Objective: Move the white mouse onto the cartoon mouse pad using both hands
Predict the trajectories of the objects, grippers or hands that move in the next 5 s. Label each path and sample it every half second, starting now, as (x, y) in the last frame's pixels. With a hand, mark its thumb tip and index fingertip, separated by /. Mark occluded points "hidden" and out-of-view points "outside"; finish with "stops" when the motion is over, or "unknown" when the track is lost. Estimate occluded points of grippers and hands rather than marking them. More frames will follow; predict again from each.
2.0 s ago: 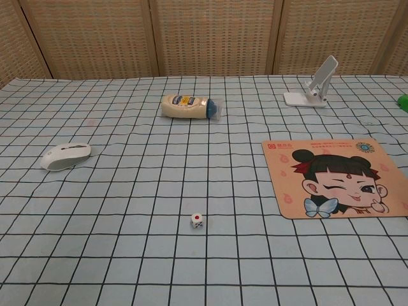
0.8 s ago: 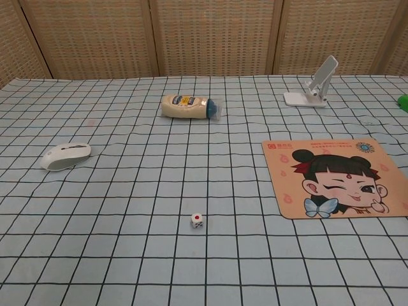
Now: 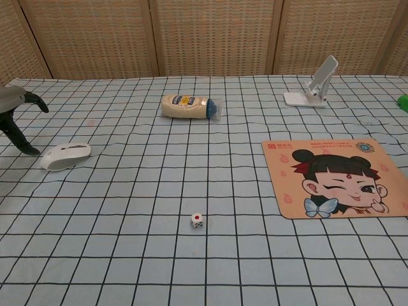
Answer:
white computer mouse: (66, 157) (66, 157) (64, 156) (64, 152) (91, 139) (150, 133) (204, 139) (230, 151) (241, 156) (245, 161) (245, 161)
left robot hand: (40, 153)/(47, 112) (53, 168)/(61, 132) (68, 169)/(75, 137) (71, 164)/(78, 137) (97, 151)/(104, 123) (154, 146)/(164, 118) (206, 153)/(218, 126) (230, 165)/(244, 136) (232, 163)/(246, 130) (195, 138)/(208, 94) (61, 110)/(70, 50)

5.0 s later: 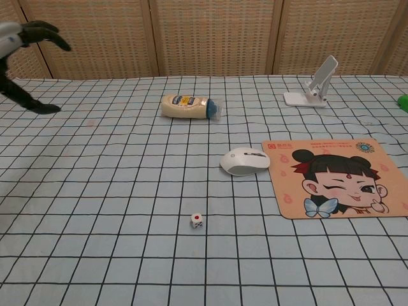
white computer mouse: (245, 161) (245, 161) (245, 161) (245, 161) (245, 161) (245, 161) (245, 161) (245, 161) (246, 159) (246, 158) (271, 147)
right robot hand: outside outside (284, 156)/(261, 98) (263, 146)/(248, 85) (240, 144)/(229, 84) (227, 152)/(216, 93) (236, 169)/(222, 110) (234, 175)/(221, 118) (239, 176)/(232, 142) (241, 174)/(234, 145) (272, 164)/(258, 137)

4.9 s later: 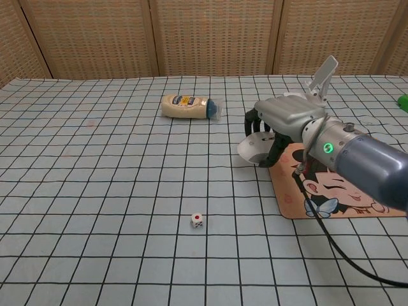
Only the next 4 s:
white computer mouse: (261, 147) (312, 143) (326, 162) (328, 162) (341, 166) (344, 174) (340, 178) stops
right robot hand: (259, 165)/(249, 136) (321, 161)/(295, 139) (340, 177)/(304, 161) (344, 175)/(306, 161) (358, 176)/(319, 165) (362, 182)/(323, 174) (358, 183)/(320, 179) (362, 178)/(323, 172) (375, 186)/(323, 176)

